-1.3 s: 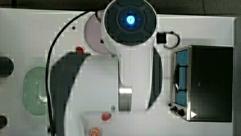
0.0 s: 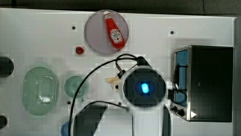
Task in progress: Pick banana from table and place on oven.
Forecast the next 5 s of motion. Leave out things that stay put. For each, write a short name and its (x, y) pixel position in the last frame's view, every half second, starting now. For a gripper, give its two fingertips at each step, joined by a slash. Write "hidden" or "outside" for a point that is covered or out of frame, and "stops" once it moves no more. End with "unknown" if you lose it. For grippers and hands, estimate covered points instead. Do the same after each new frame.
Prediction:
peeled yellow banana: (116, 83) (116, 83) hidden hidden hidden hidden hidden hidden (189, 77) (209, 82) (210, 83)
gripper: (141, 99)/(127, 81) (132, 88)/(120, 73) (125, 93)/(114, 81) (123, 92)/(114, 81) (119, 85)/(114, 80) (119, 82)/(115, 78) (125, 80)/(120, 73) (150, 80)/(144, 71) (196, 89)/(191, 82) (220, 92)/(213, 87) (221, 93)/(208, 86)

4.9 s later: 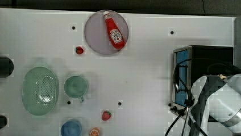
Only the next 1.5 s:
gripper: (220, 93)/(210, 87) (228, 89)/(209, 78) (231, 93)/(210, 82) (205, 83)/(182, 66)

